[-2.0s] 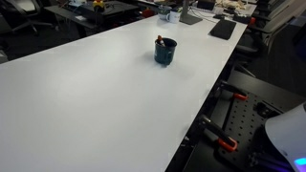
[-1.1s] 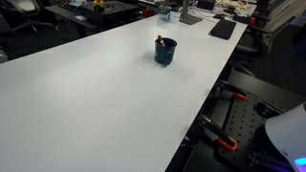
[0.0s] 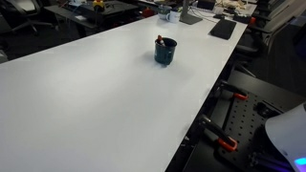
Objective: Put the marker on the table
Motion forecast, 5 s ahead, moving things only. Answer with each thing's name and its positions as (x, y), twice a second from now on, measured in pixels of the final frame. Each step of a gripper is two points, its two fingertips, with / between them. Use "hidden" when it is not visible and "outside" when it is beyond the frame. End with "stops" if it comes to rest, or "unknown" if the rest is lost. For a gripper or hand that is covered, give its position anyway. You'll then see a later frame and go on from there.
gripper: outside outside outside outside outside (156, 19)/(136, 13) (156, 21)/(136, 14) (159, 22)/(141, 16) (160, 23)/(142, 17) (161, 30)/(143, 24) (161, 32)/(144, 27)

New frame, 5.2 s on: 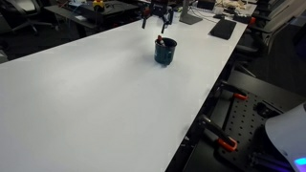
gripper: (162, 33)/(144, 29) (164, 36)/(147, 31) (164, 37)/(147, 33) (165, 40)/(148, 36) (163, 41)/(149, 37) (158, 42)/(154, 41) (160, 43)/(153, 41) (163, 42)/(148, 39) (162, 41)/(145, 37) (159, 43)/(149, 41) (161, 45)/(151, 43)

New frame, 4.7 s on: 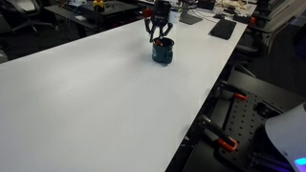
gripper: (158, 44)/(151, 42) (162, 45)/(149, 42) (161, 44)/(145, 40) (160, 44)/(143, 40) (160, 44)/(143, 40) (157, 46)/(139, 41) (159, 46)/(141, 41) (157, 44)/(138, 38) (156, 43)/(136, 37) (156, 44)/(137, 38) (152, 40)/(132, 32)

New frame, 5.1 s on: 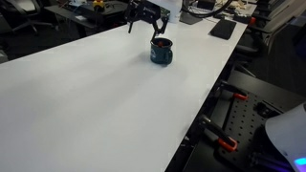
gripper: (152, 40)/(131, 32) (153, 41)/(132, 33) (154, 41)/(134, 34) (157, 41)/(137, 33) (157, 41)/(137, 34) (161, 47)/(142, 40) (166, 53)/(147, 47) (166, 50)/(147, 43) (168, 42)/(149, 34) (169, 41)/(150, 33) (169, 40)/(151, 31)

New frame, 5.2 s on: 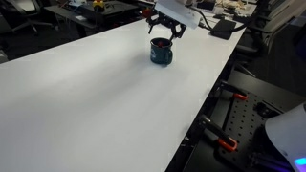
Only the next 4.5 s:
marker with orange cap: (160, 48) (160, 48) (160, 48) (157, 48) (157, 48) (156, 41) (155, 33) (153, 34) (150, 45) (148, 50)
gripper: (169, 41)/(151, 33) (168, 43)/(152, 36) (163, 44)/(156, 41) (161, 44)/(158, 42) (161, 43)/(158, 42) (161, 38)/(157, 36) (163, 25)/(159, 23) (159, 26)/(155, 25) (156, 41)/(152, 41) (153, 44)/(149, 44)

